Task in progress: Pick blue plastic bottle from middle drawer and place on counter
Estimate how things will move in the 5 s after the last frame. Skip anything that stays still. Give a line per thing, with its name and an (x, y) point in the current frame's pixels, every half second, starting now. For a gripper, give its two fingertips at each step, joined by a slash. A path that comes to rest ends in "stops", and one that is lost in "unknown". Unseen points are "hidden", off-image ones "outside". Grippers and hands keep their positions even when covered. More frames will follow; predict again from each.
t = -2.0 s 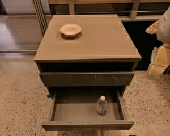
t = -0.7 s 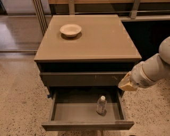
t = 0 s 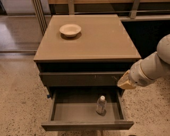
robot gripper: (117, 86)/(118, 83) (116, 97)/(116, 95) (112, 103)/(113, 101) (110, 106)/(111, 102) (108, 109)/(111, 101) (107, 112)/(111, 100) (106, 118)/(114, 95) (102, 116)/(110, 94) (98, 114)/(106, 93) (98, 112)/(104, 95) (98, 110)/(102, 98)

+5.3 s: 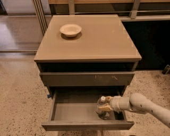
clear plastic bottle: (101, 106) (101, 99) (100, 92) (97, 77) (97, 70) (98, 60) (99, 53) (99, 48) (99, 41) (99, 35) (98, 32)
robot gripper: (98, 108)/(101, 99) (98, 102)/(100, 91) (98, 96)/(99, 84) (94, 81)/(97, 67) (93, 74)/(96, 59) (94, 64)/(98, 49) (95, 57)/(99, 41) (95, 51)/(99, 37) (95, 43)/(99, 31) (95, 35)/(99, 25) (95, 33)/(98, 23)

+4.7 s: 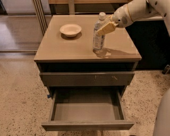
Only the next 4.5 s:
clear plastic bottle: (99, 32) (98, 32) (97, 34) (97, 34) (96, 35) (96, 36) (95, 37) stops
robot gripper: (95, 33)/(99, 23) (94, 33)/(98, 23) (94, 33)/(98, 24) (93, 35)/(97, 25) (93, 36)/(96, 26) (92, 37)/(96, 27) (91, 38)/(95, 28) (92, 39)/(95, 28) (94, 41)/(97, 26) (95, 43)/(97, 25)

